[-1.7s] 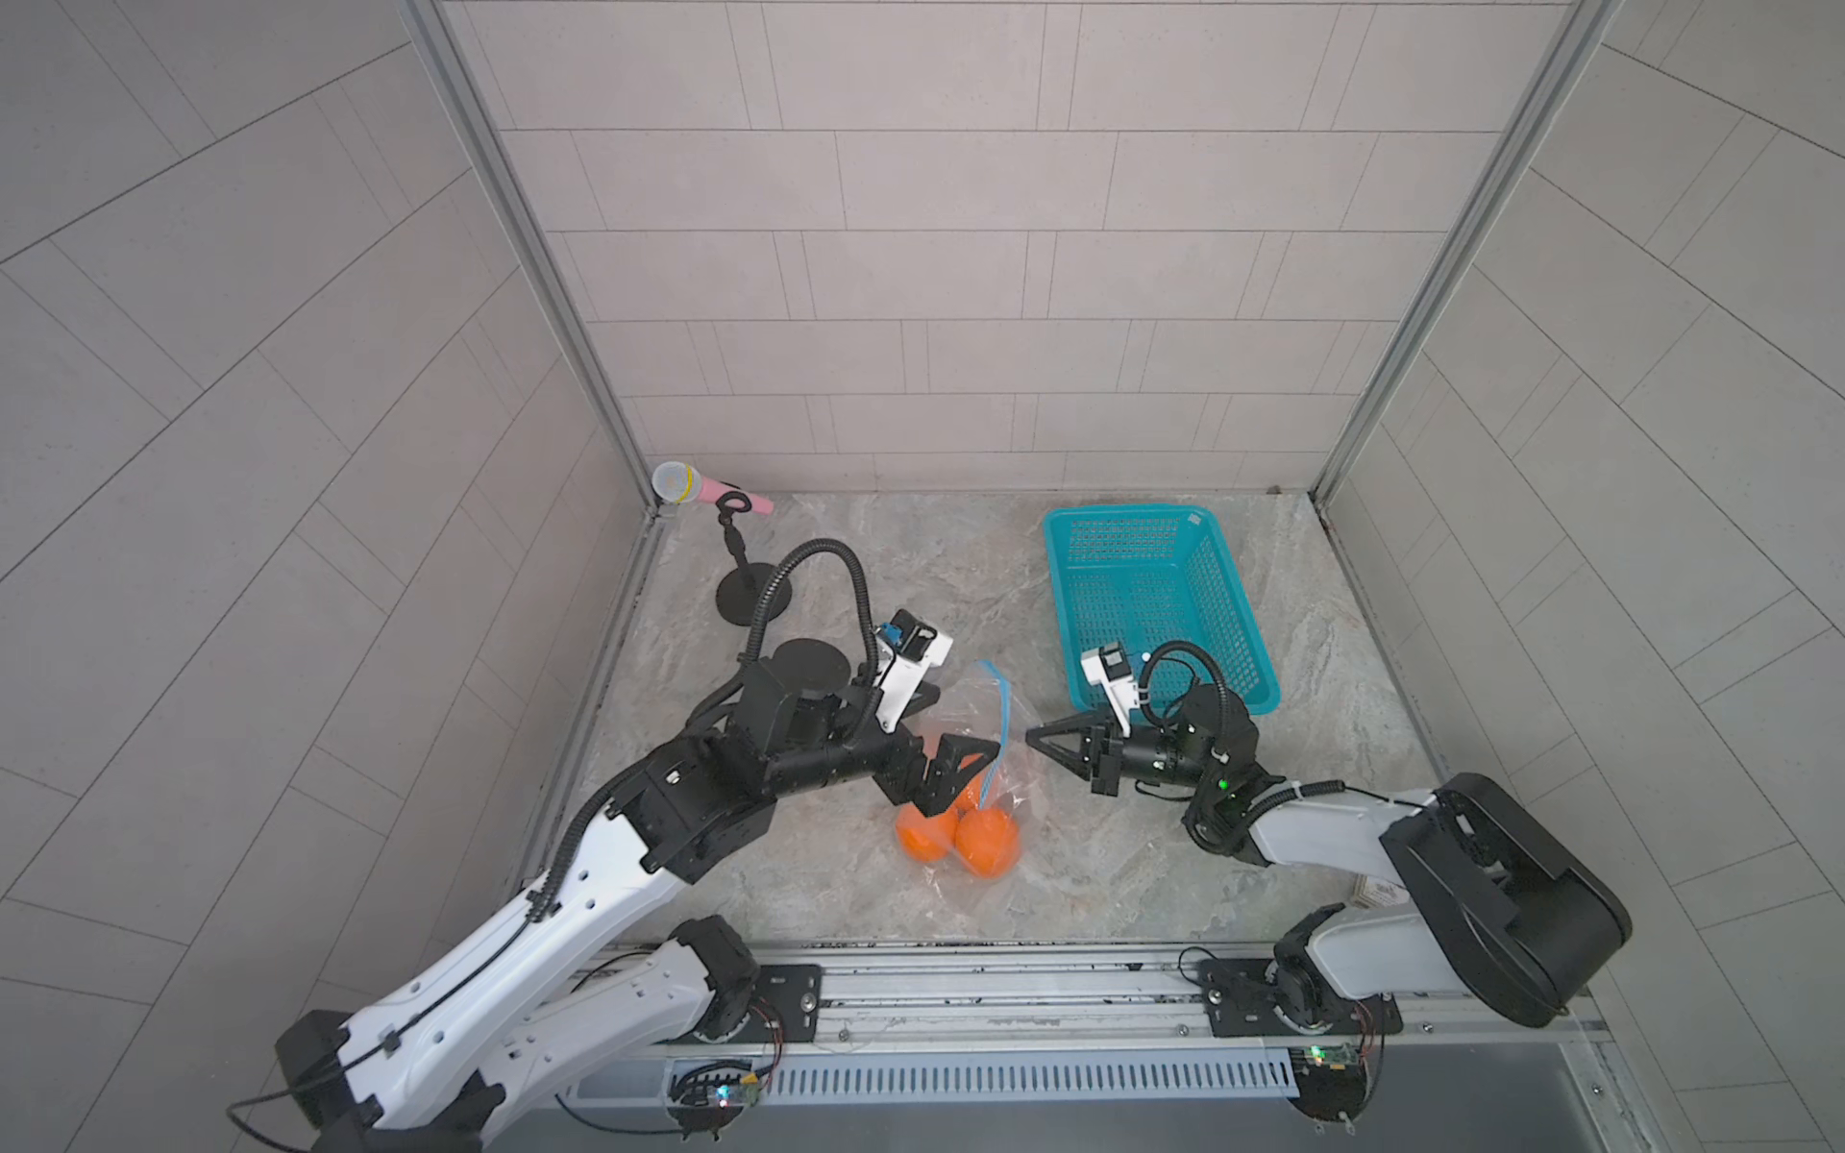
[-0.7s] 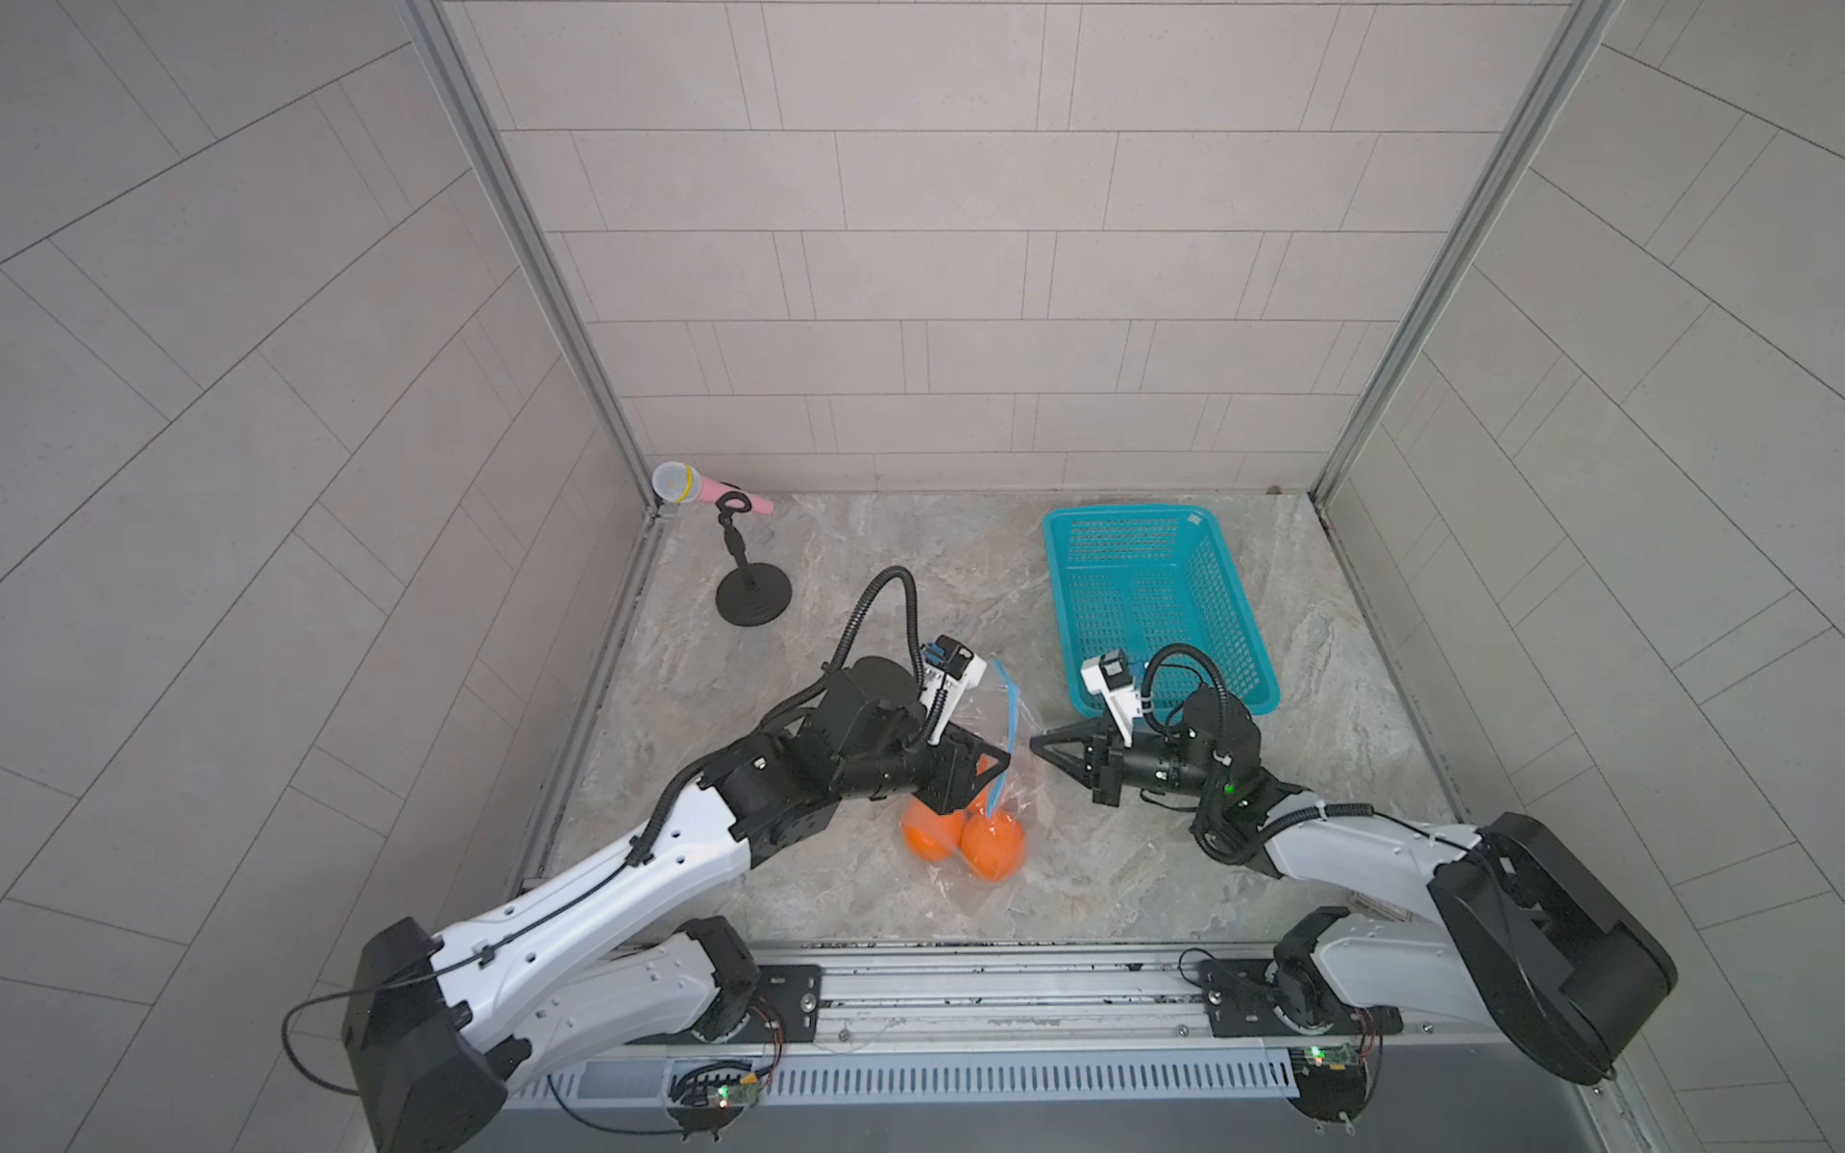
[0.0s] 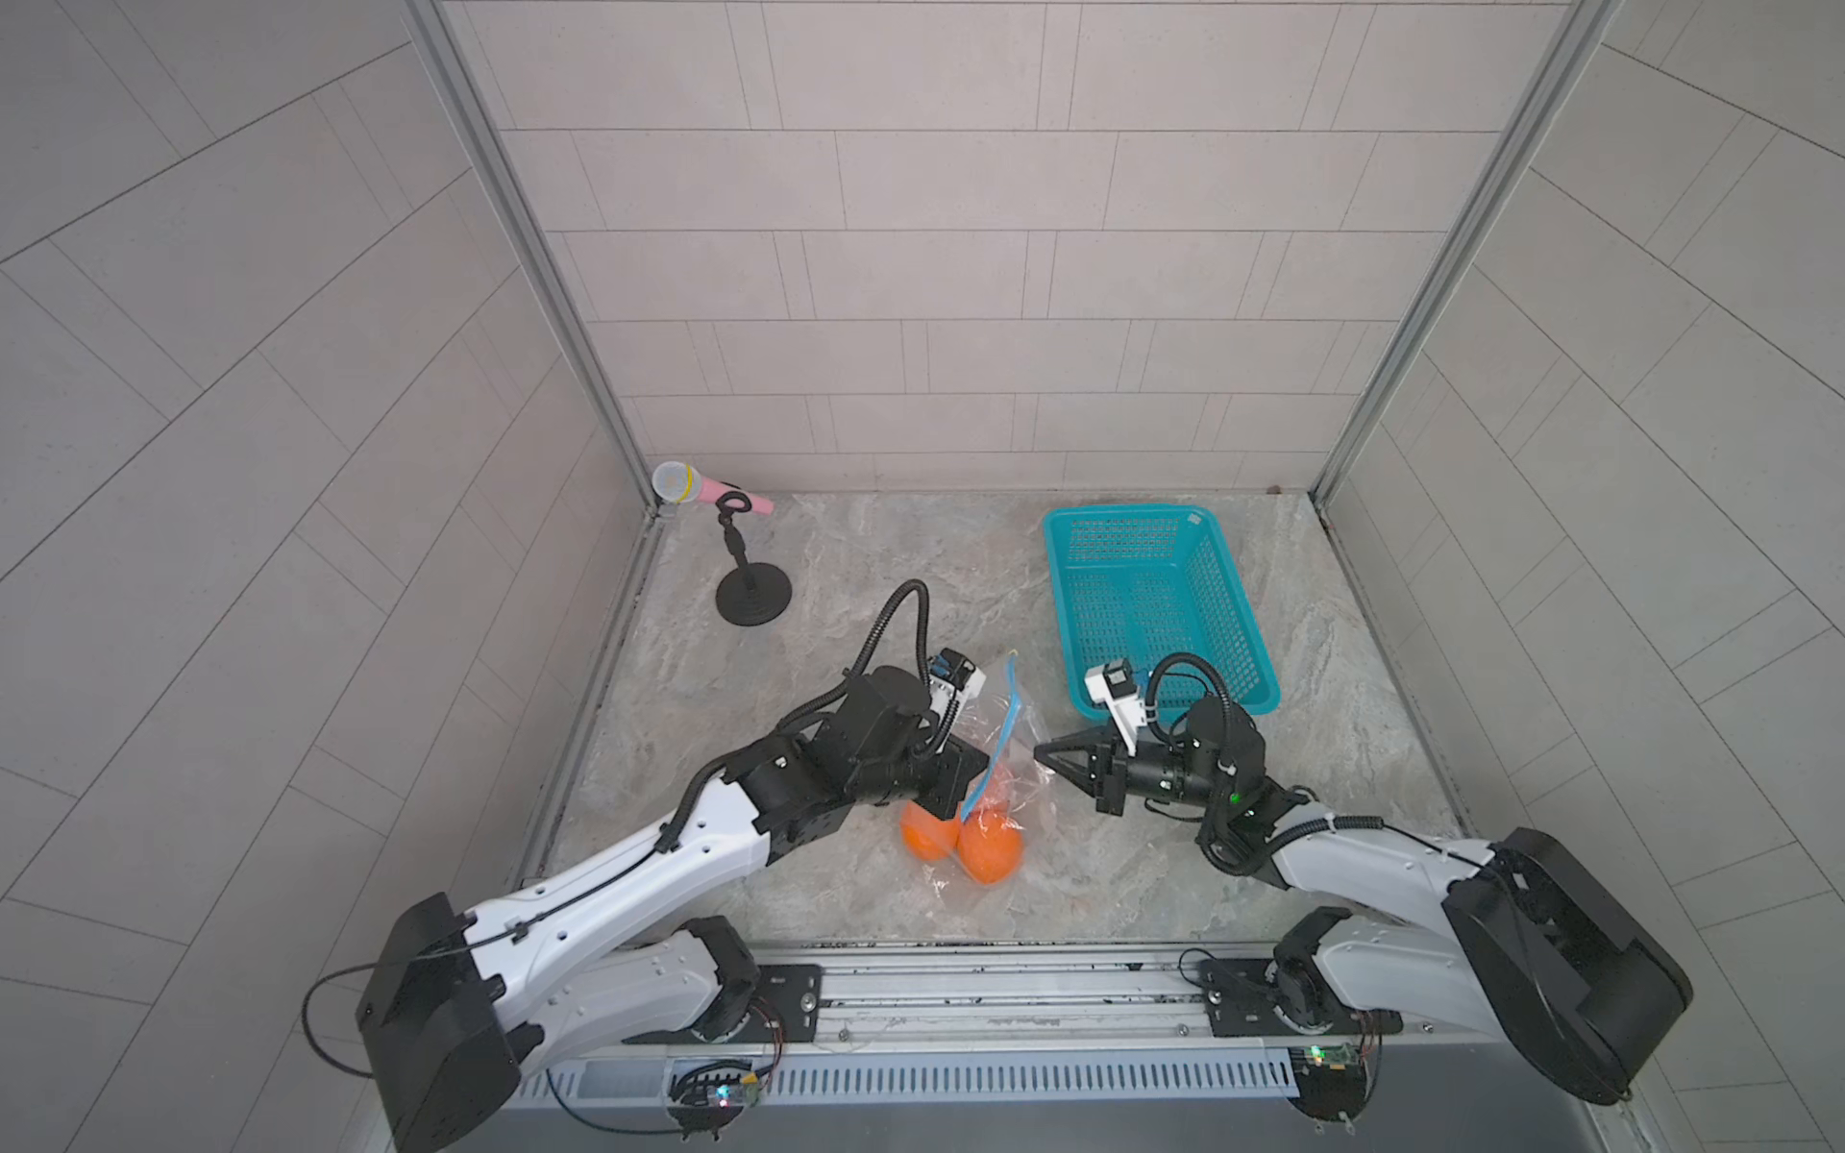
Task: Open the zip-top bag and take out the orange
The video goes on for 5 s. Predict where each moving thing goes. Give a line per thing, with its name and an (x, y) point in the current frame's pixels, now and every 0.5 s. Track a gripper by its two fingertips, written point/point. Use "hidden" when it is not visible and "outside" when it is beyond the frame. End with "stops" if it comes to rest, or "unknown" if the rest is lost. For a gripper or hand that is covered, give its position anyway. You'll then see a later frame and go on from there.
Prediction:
clear zip-top bag with blue seal: (974, 778) (974, 775) (972, 771) (966, 765) (958, 750) (945, 736) (945, 740) (952, 744) (956, 745) (964, 756) (960, 766)
orange: (980, 790) (980, 784) (974, 780) (956, 776) (938, 772) (926, 770) (922, 771) (926, 771) (925, 766) hidden hidden
orange: (989, 847) (980, 844) (970, 838) (962, 830) (945, 822) (913, 820) stops
orange: (931, 827) (924, 822) (915, 815) (907, 809) (897, 802) (874, 793) (872, 793) (876, 791) hidden hidden hidden
orange: hidden hidden (931, 784) hidden hidden hidden hidden hidden hidden (920, 724) hidden
left gripper: (989, 761)/(983, 755) (956, 748)/(951, 741) (947, 738)/(942, 730) (963, 732)/(957, 724) (945, 729)/(939, 723) (922, 727)/(891, 710) (989, 715)/(941, 683) (991, 706)/(969, 680) (962, 704)/(951, 684) (978, 732)/(968, 717) (995, 741)/(985, 725)
right gripper: (1035, 749)/(1035, 755) (1042, 746)/(1044, 752) (1061, 725)/(1052, 739) (1047, 694)/(1030, 714) (994, 681)/(994, 692) (992, 669)/(992, 678) (997, 680)/(997, 689) (1013, 695)/(1013, 704) (1014, 709)/(1016, 717) (1050, 705)/(1037, 719) (1020, 716)/(1005, 735)

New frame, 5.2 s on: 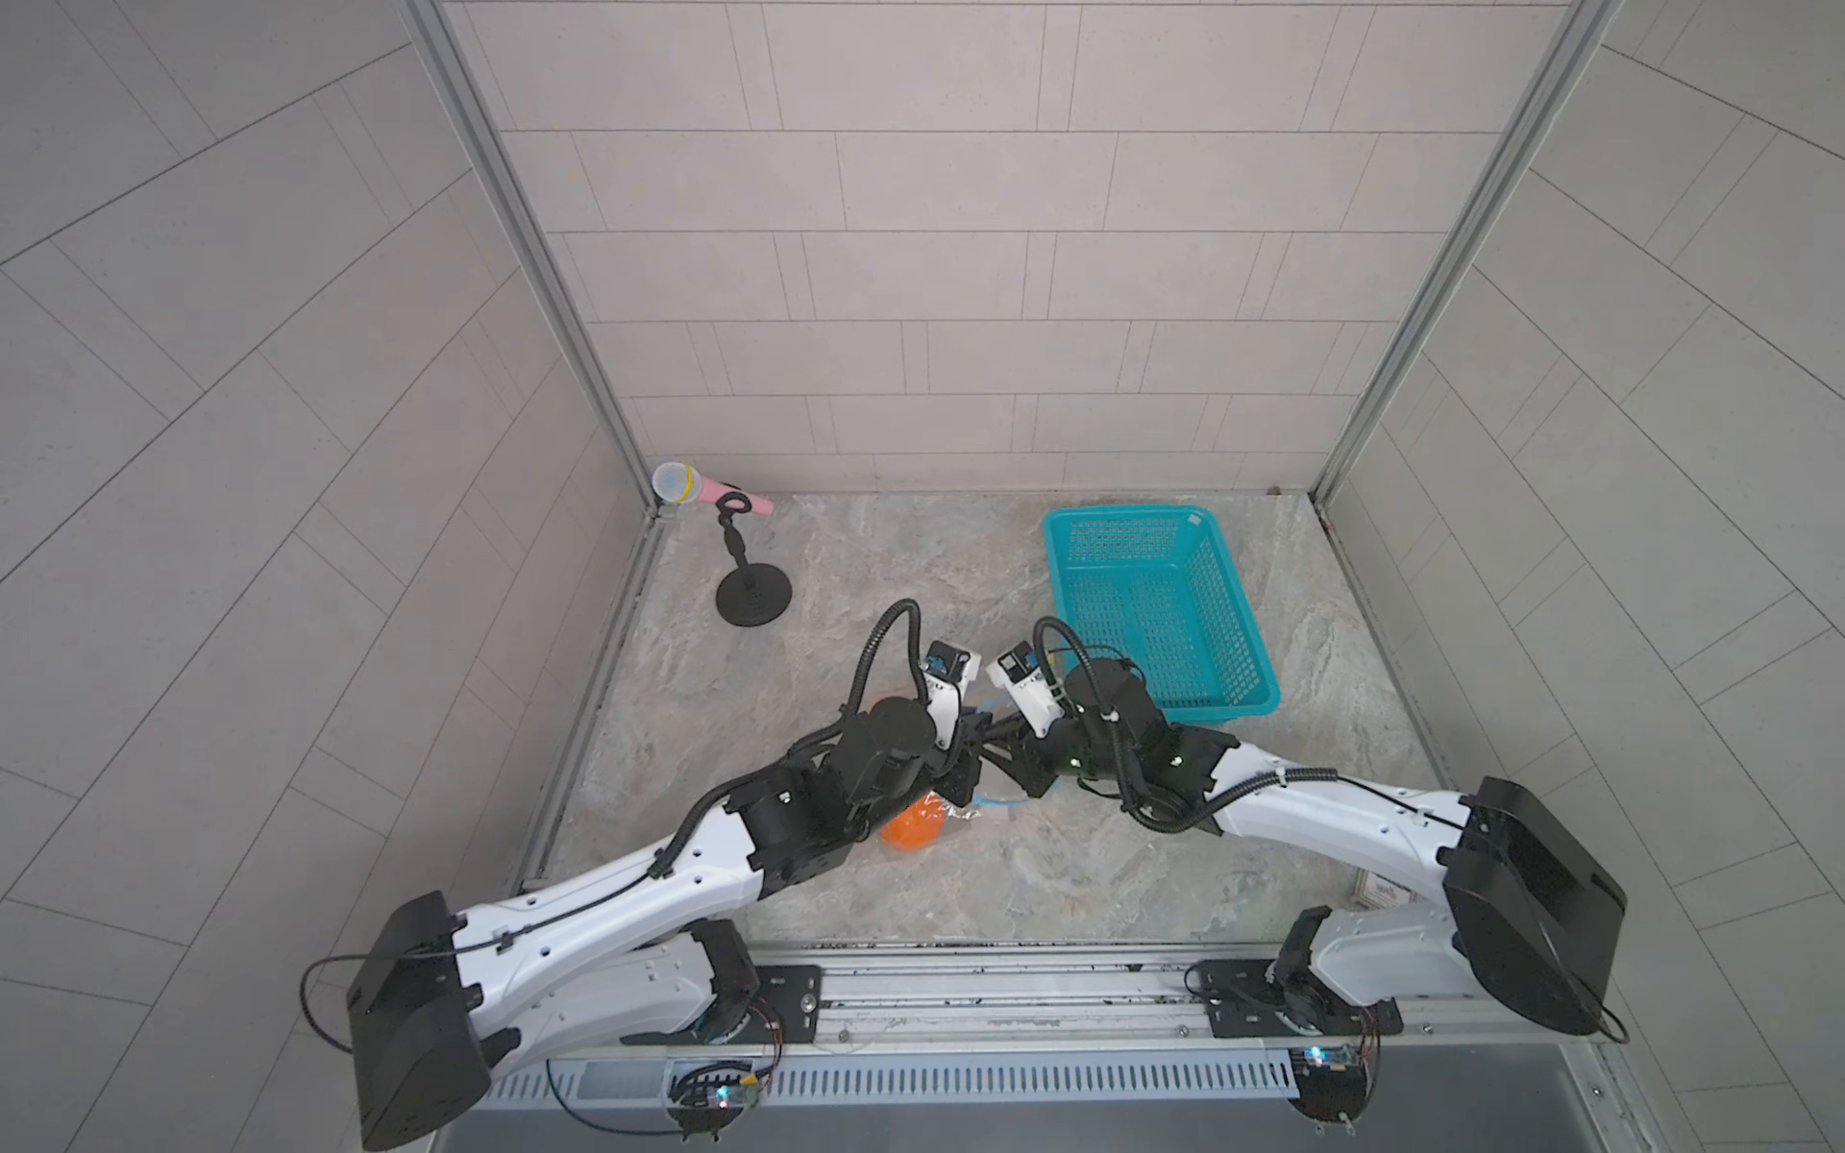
clear zip-top bag with blue seal: (954, 767) (940, 770) (922, 768) (908, 767) (908, 764) (906, 764) (902, 758) (901, 752) (906, 748) (912, 745) (922, 749)
orange: hidden hidden (919, 756) (911, 758) (911, 753) (911, 745) (911, 734) (913, 723) (923, 722) (933, 721) (951, 732)
orange: (911, 819) (896, 819) (890, 814) (882, 813) (885, 813) (885, 811) (884, 803) (883, 794) (885, 786) stops
left gripper: (995, 735)/(986, 718) (992, 773)/(954, 732) (942, 753)/(911, 728) (891, 735)/(879, 726) (905, 737)/(894, 729) (904, 733)/(892, 725) (905, 726)/(894, 715) (909, 718)/(897, 704) (913, 703)/(902, 690) (918, 689)/(906, 677) (926, 685)/(912, 675)
right gripper: (983, 726)/(974, 747) (983, 738)/(972, 761) (957, 747)/(953, 773) (943, 755)/(937, 784) (950, 750)/(942, 784) (949, 749)/(943, 782) (943, 744)/(937, 778) (938, 737)/(933, 775) (946, 735)/(940, 773) (954, 733)/(948, 771) (971, 742)/(967, 781)

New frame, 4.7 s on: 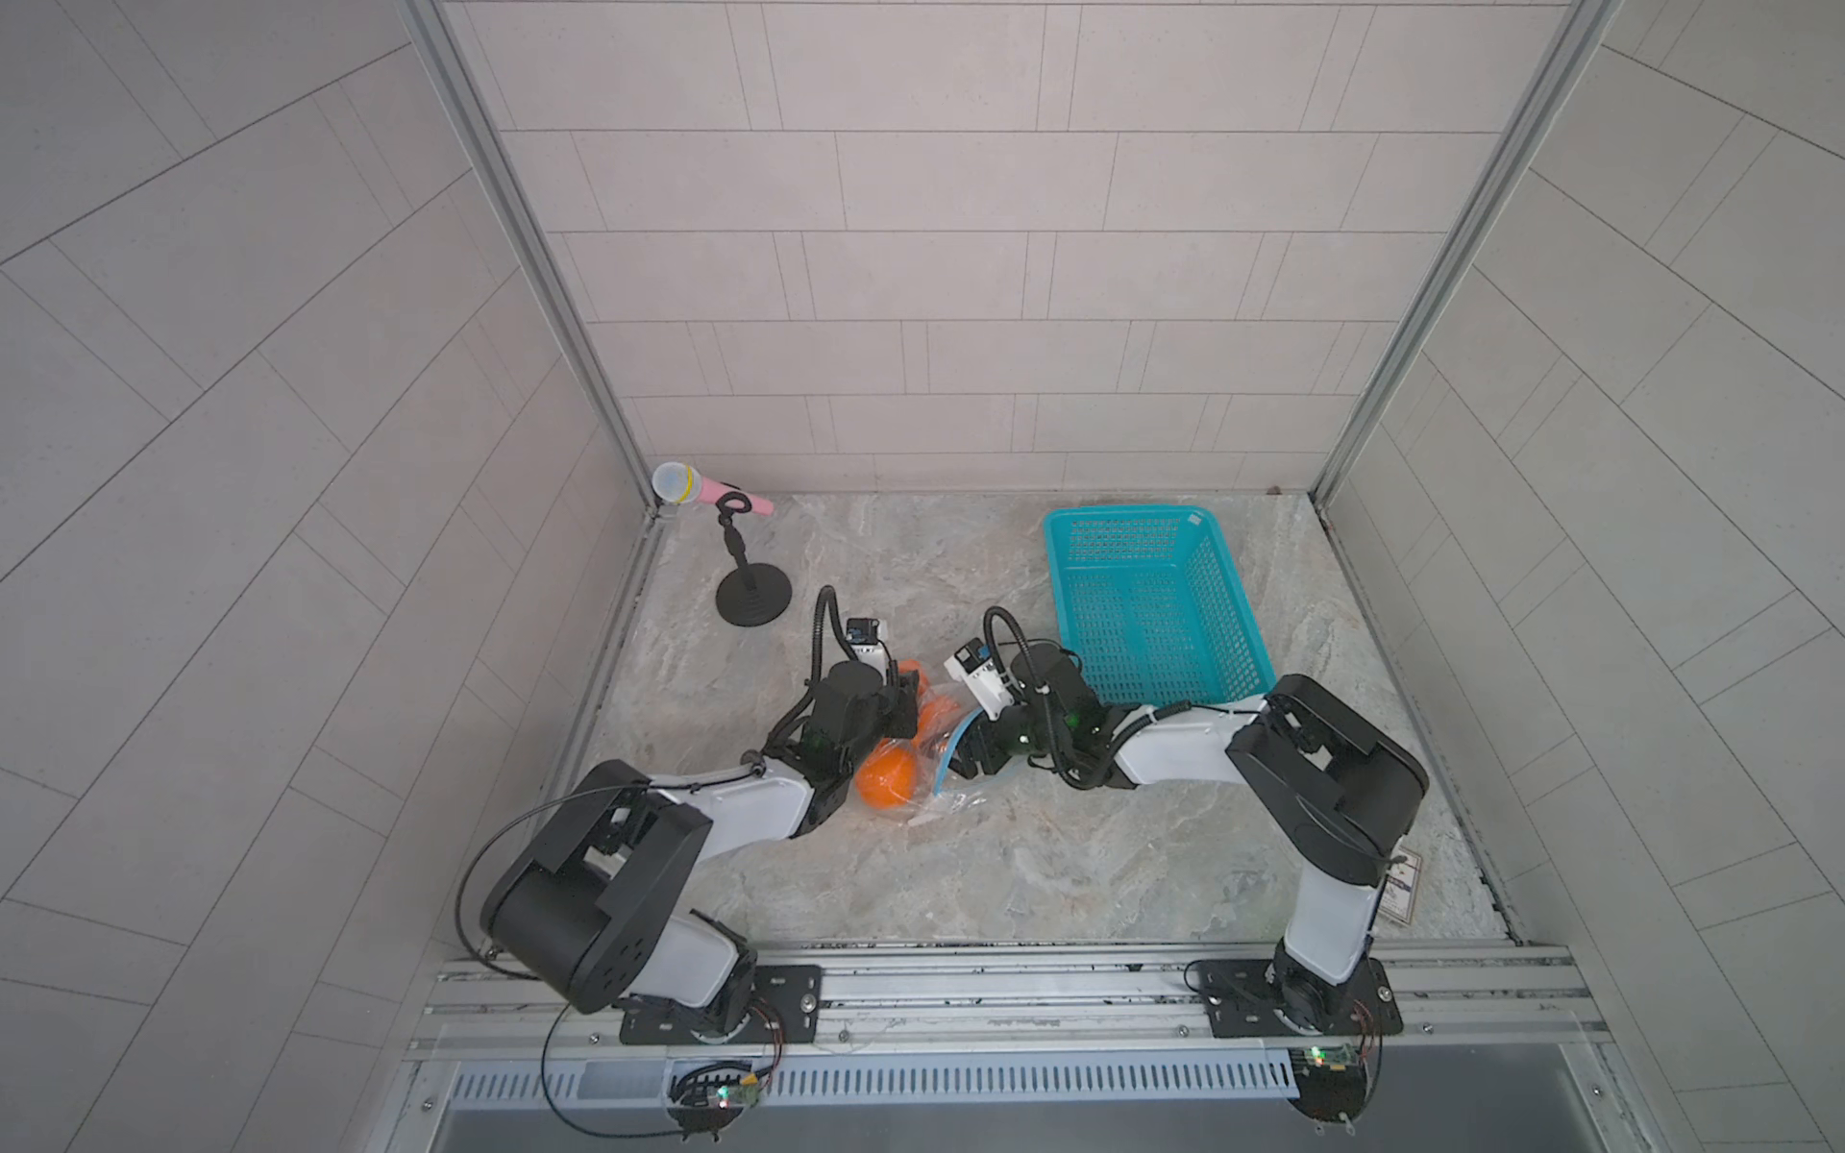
clear zip-top bag with blue seal: (914, 744) (928, 752) (943, 760) (956, 767) (966, 767) (975, 767) (984, 768) (988, 774) stops
orange: (937, 721) (961, 740) (984, 760) (1005, 774) (1014, 770) (1022, 765) (1035, 764) (1062, 777) (1081, 787) stops
orange: (888, 775) (904, 784) (921, 792) (935, 797) (939, 792) (942, 786) (948, 780) (963, 774) (974, 770) stops
orange: (899, 686) (905, 693) (910, 700) (915, 706) (918, 704) (922, 702) (927, 703) (938, 716) stops
left gripper: (920, 683)/(908, 672) (930, 686)/(914, 677) (940, 689)/(920, 682) (950, 692)/(927, 687) (958, 694)/(935, 689) (965, 696)/(942, 692) (970, 698)/(947, 694) (959, 698)/(940, 693) (960, 701)/(940, 694) (1003, 718)/(972, 706) (1035, 712)/(995, 698)
right gripper: (957, 732)/(951, 770) (980, 749)/(977, 789) (1002, 765)/(1003, 809) (1022, 778)/(1025, 824) (1031, 775)/(1031, 821) (1040, 772)/(1038, 818) (1051, 771)/(1047, 817) (1071, 778)/(1066, 826) (1084, 784)/(1077, 832) (1067, 784)/(1055, 827) (1070, 793)/(1052, 839)

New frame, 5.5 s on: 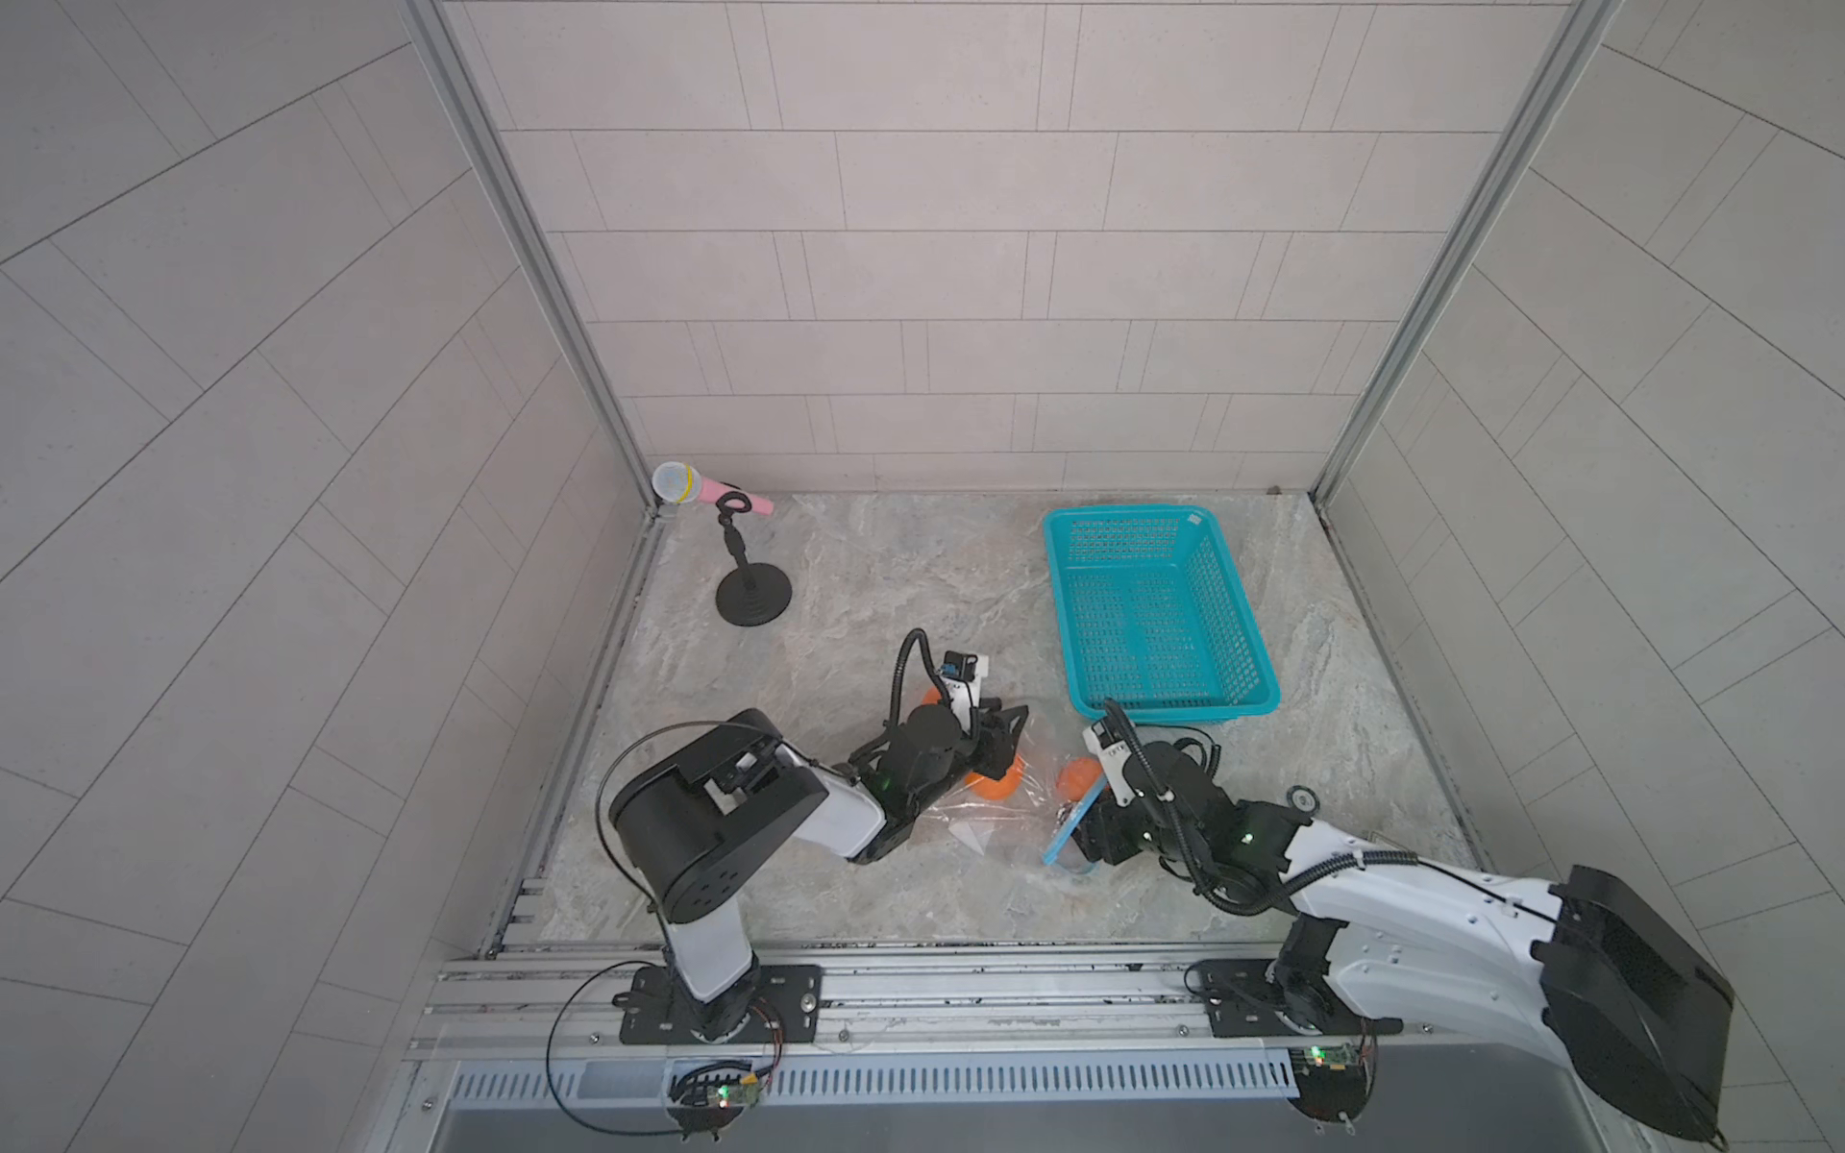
clear zip-top bag with blue seal: (1003, 781) (997, 773) (977, 755) (976, 760) (974, 764) (974, 764) (973, 764) (969, 762) (964, 760) (953, 758) (947, 755)
orange: (1084, 784) (1096, 784) hidden hidden (1101, 651) (1103, 664) (1103, 672) (1099, 657) stops
orange: (995, 770) (986, 758) (954, 741) (951, 744) (949, 747) (949, 748) (949, 749) (950, 748) (951, 747) (956, 743) (969, 741)
orange: (943, 712) (934, 706) (905, 692) (902, 692) (899, 692) hidden hidden hidden (902, 694) stops
left gripper: (1026, 709)/(997, 698) (1012, 689)/(983, 683) (969, 675)/(943, 672) (1013, 664)/(971, 654) (1058, 654)/(1000, 637) (1064, 656)/(1010, 640) (1058, 662)/(1009, 649) (1002, 688)/(964, 679) (952, 708)/(926, 702) (950, 696)/(928, 690) (959, 691)/(935, 687)
right gripper: (1090, 784)/(1075, 836) (1087, 764)/(1064, 807) (1110, 775)/(1093, 819) (1100, 700)/(1085, 742) (1090, 626)/(1078, 666) (1090, 635)/(1078, 677) (1088, 656)/(1074, 698) (1079, 722)/(1056, 757) (1063, 771)/(1031, 800) (1023, 759)/(996, 796) (995, 748)/(967, 783)

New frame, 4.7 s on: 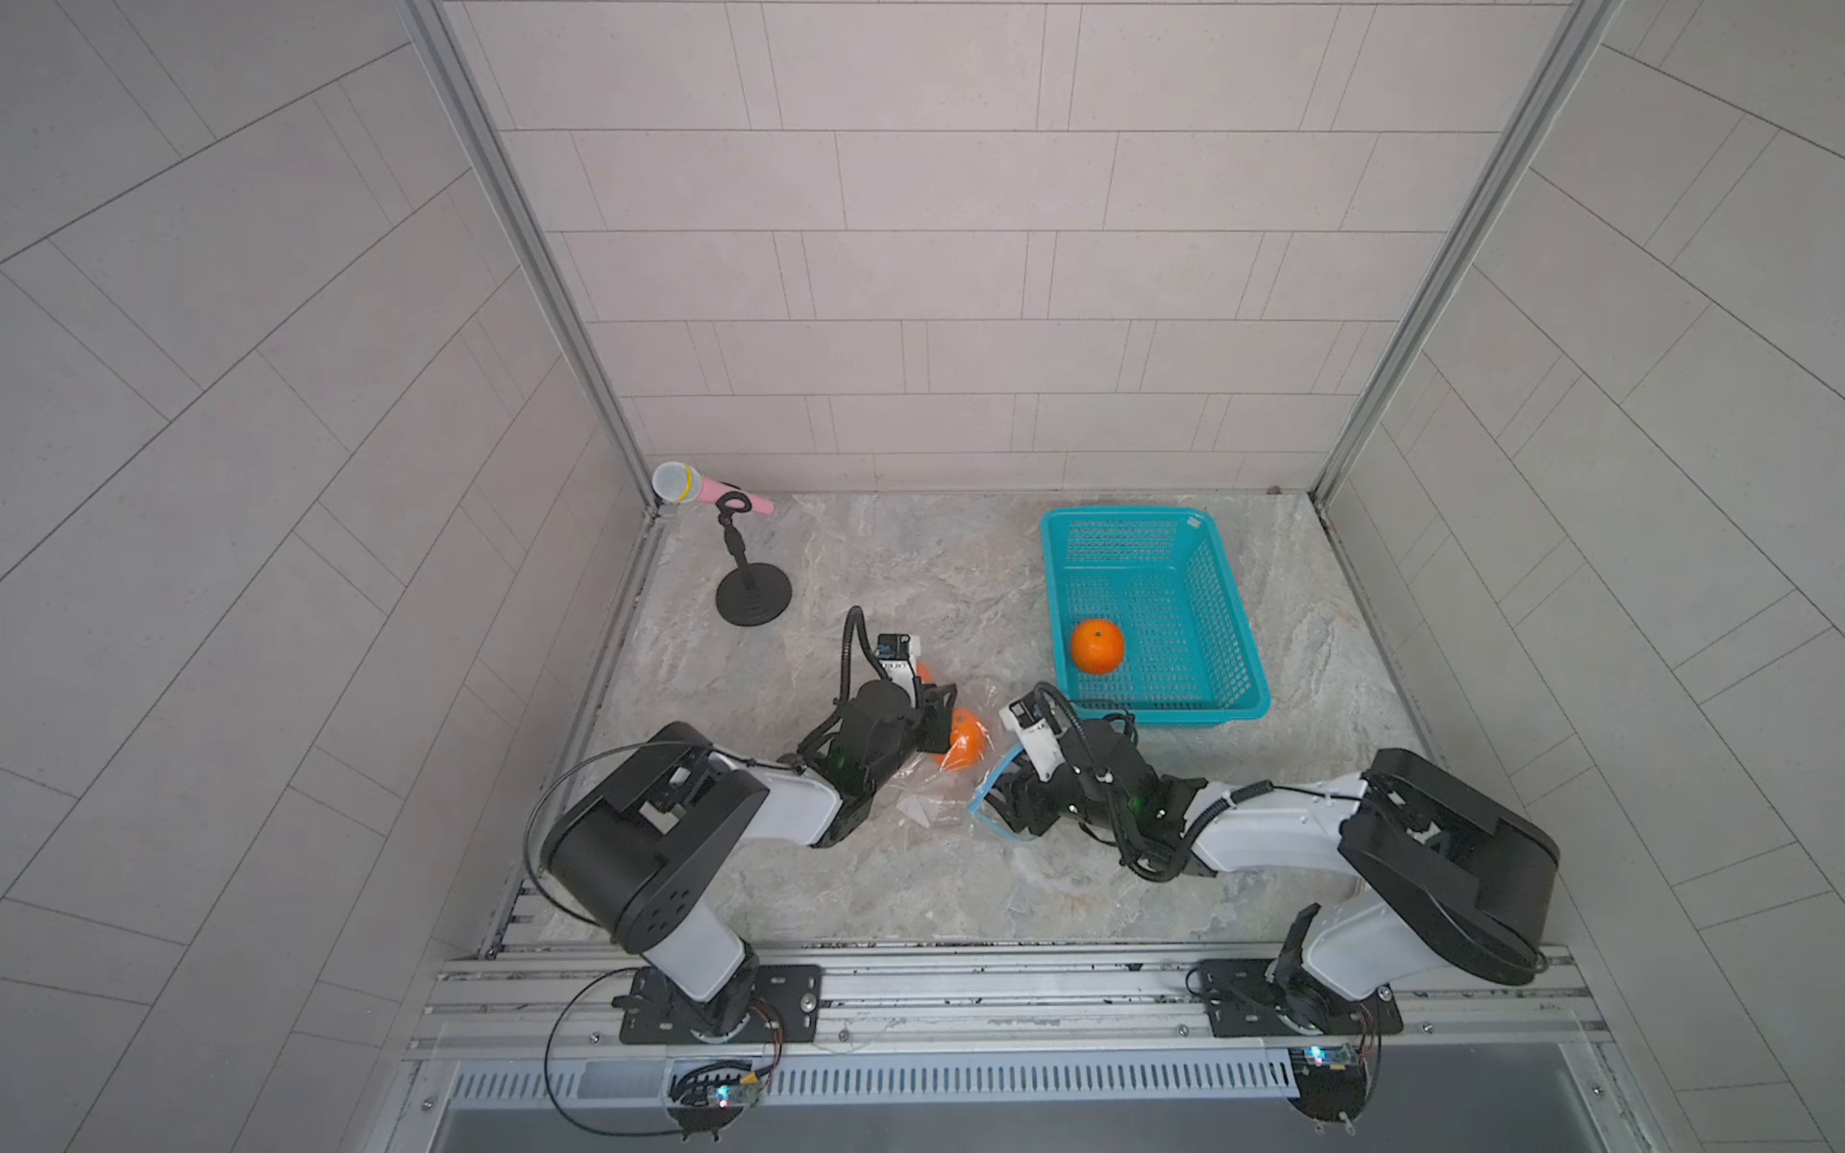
clear zip-top bag with blue seal: (949, 758) (946, 752) (943, 749) (966, 758) (977, 770) (986, 775) (997, 778) (1001, 780) (1003, 779) (1000, 770) (992, 762)
orange: (960, 741) (974, 741) (974, 735) (992, 755) (1018, 770) (1009, 764) (1015, 764) (1019, 766) (1027, 765) (1039, 773) (1042, 778)
orange: (914, 692) (917, 689) (925, 686) (957, 703) (974, 709) (966, 700) (966, 698) (972, 700) (967, 697) stops
left gripper: (954, 689)/(931, 683) (963, 692)/(937, 689) (966, 695)/(940, 692) (969, 700)/(946, 698) (977, 700)/(954, 695) (969, 703)/(946, 698) (989, 715)/(969, 706) (1007, 719)/(991, 704) (1022, 728)/(1009, 705) stops
right gripper: (1009, 758)/(986, 798) (986, 741)/(954, 773) (977, 735)/(946, 770) (1003, 749)/(969, 784) (1029, 770)/(995, 801) (1044, 787)/(1009, 822) (1044, 778)/(1009, 807) (1050, 784)/(1015, 815) (1056, 787)/(1026, 820) (1058, 775)/(1023, 804) (1054, 764)/(1013, 791)

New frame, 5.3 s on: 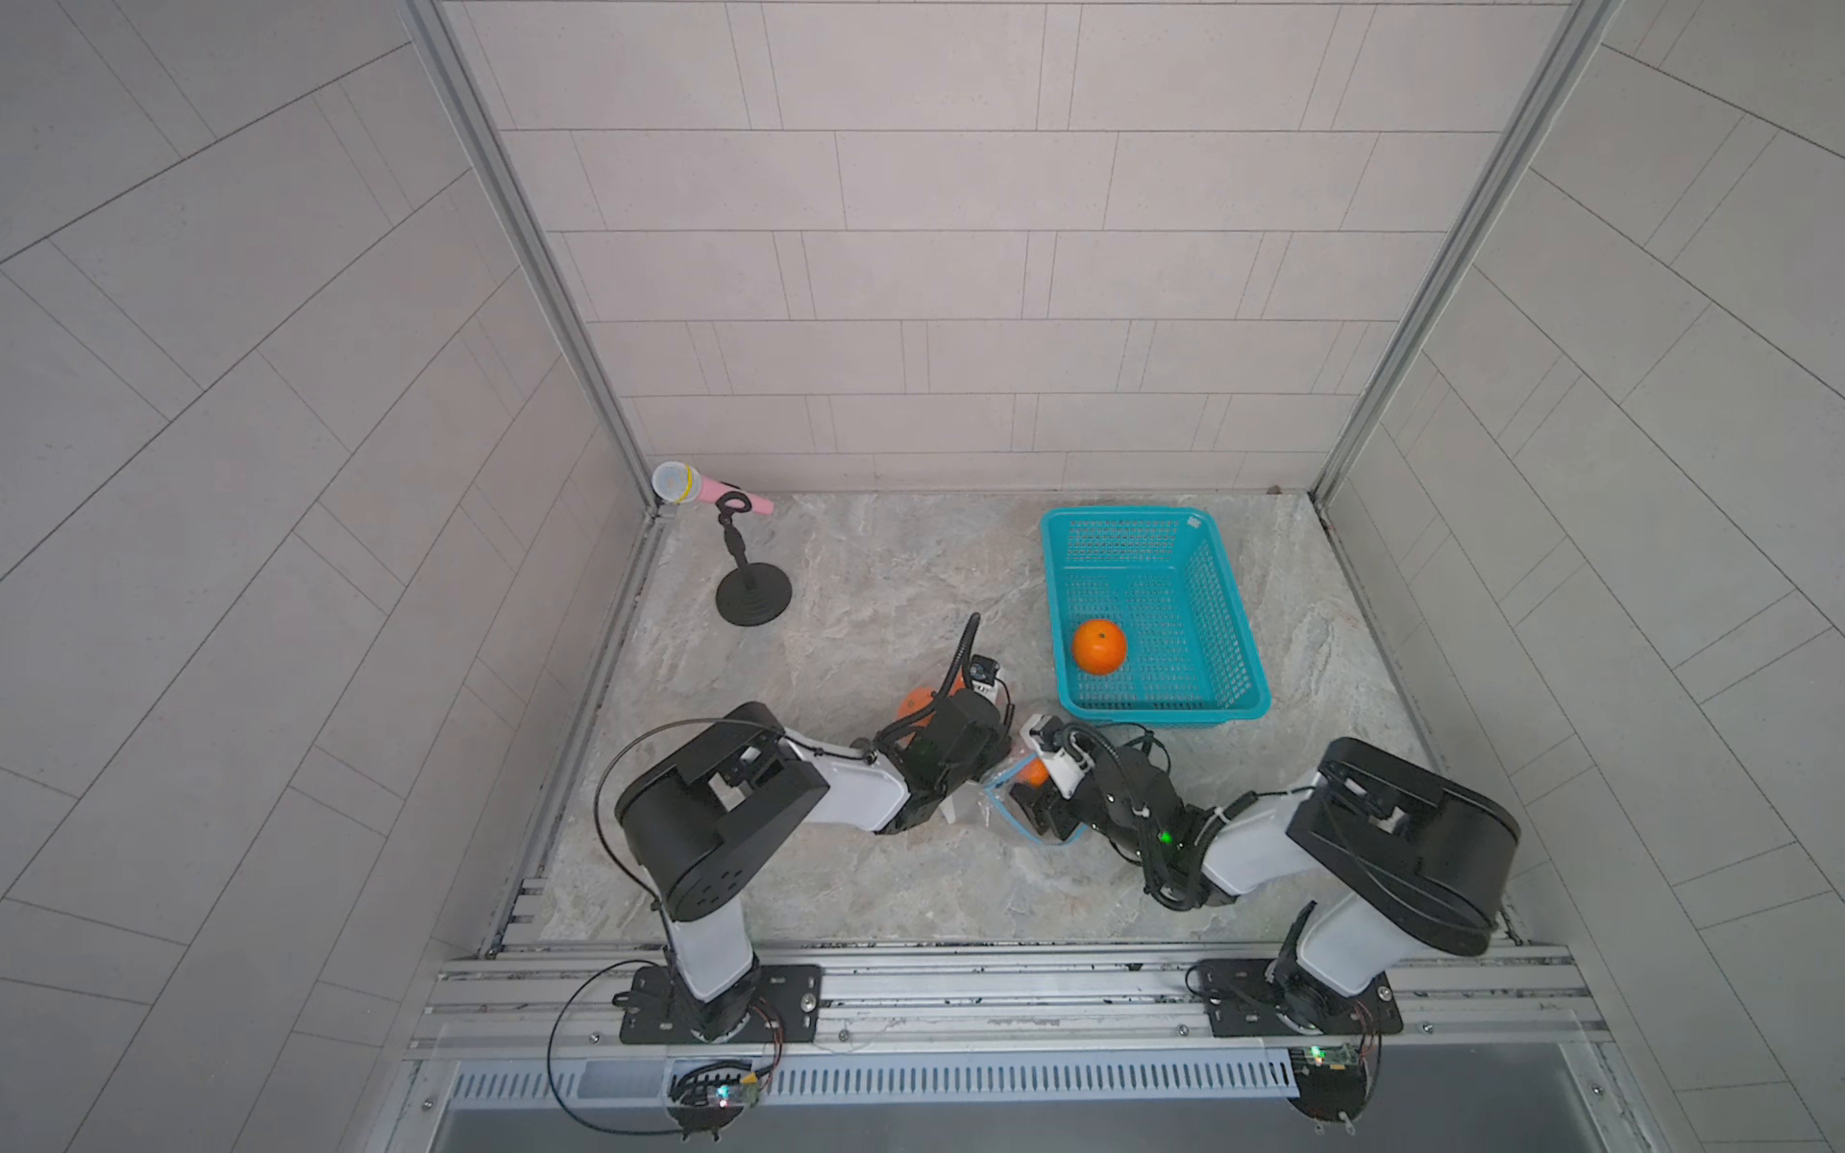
orange: (1041, 778) (1067, 790) (1127, 722) (1168, 620) (1152, 585) (1121, 585) (1102, 587) (1096, 579) stops
left gripper: (1012, 738)/(1003, 712) (997, 747)/(989, 721) (1027, 702)/(992, 689) (1078, 661)/(1019, 649) (1090, 640)/(1035, 628) (1070, 640)/(1029, 626) (1061, 648)/(1018, 632) (1014, 662)/(968, 650) (939, 687)/(901, 683) (913, 697)/(886, 692) (917, 692)/(888, 689)
right gripper: (1049, 761)/(1009, 790) (1078, 755)/(1029, 798) (1136, 692)/(1088, 726) (1161, 590)/(1133, 618) (1138, 554)/(1121, 586) (1107, 556)/(1093, 588) (1086, 558)/(1073, 591) (1081, 566)/(1064, 592) (1088, 654)/(1057, 673) (1084, 774)/(1048, 801) (1064, 790)/(1029, 819)

